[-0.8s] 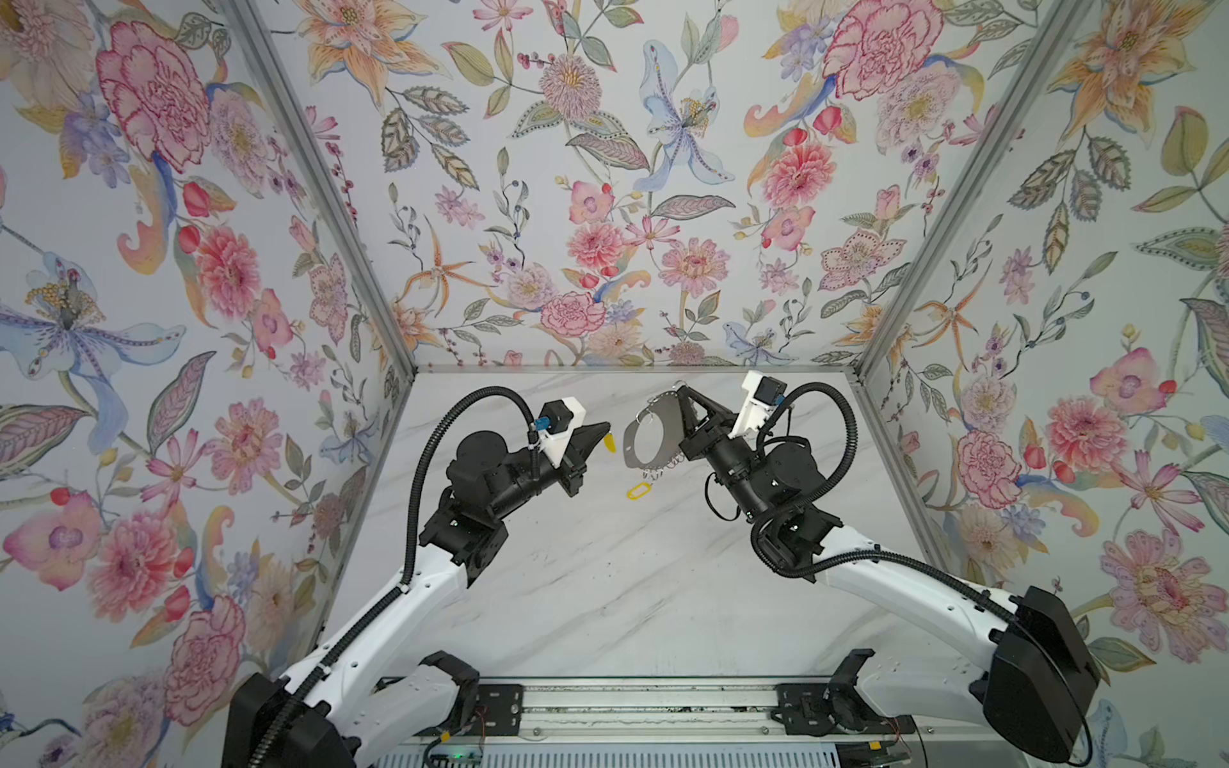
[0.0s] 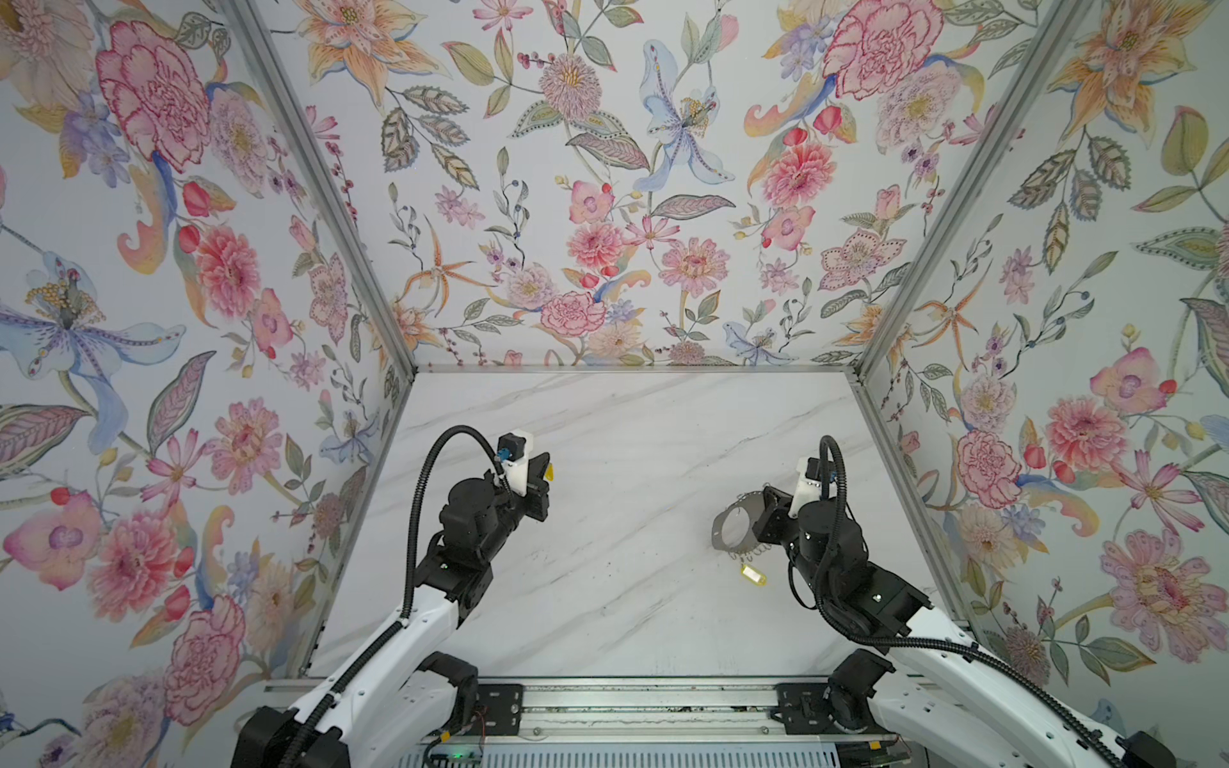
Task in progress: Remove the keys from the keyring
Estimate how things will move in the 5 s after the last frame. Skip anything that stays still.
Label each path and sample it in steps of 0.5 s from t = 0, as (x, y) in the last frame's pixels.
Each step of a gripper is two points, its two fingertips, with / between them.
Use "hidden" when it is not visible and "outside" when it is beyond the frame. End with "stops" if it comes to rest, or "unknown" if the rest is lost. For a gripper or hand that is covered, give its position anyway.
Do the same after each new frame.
metal keyring plate with tagged keys: (745, 526) (735, 503) (734, 493) stops
robot's left gripper: (547, 456)/(548, 456) (544, 463)/(545, 463) (536, 463)/(537, 464) (537, 456)/(538, 456) (544, 451)/(547, 451) (512, 450)/(533, 449) (454, 459)/(491, 453) (411, 490)/(463, 473) (428, 508)/(478, 498) (438, 473)/(488, 469) (440, 474)/(491, 471)
robot's right gripper: (766, 489)/(767, 489) (766, 473)/(767, 474) (761, 449)/(767, 452) (760, 438)/(776, 442) (764, 464)/(781, 467) (774, 459)/(793, 462) (799, 450)/(852, 458) (804, 462)/(856, 471) (784, 485)/(834, 487) (786, 471)/(834, 473) (785, 472)/(833, 474)

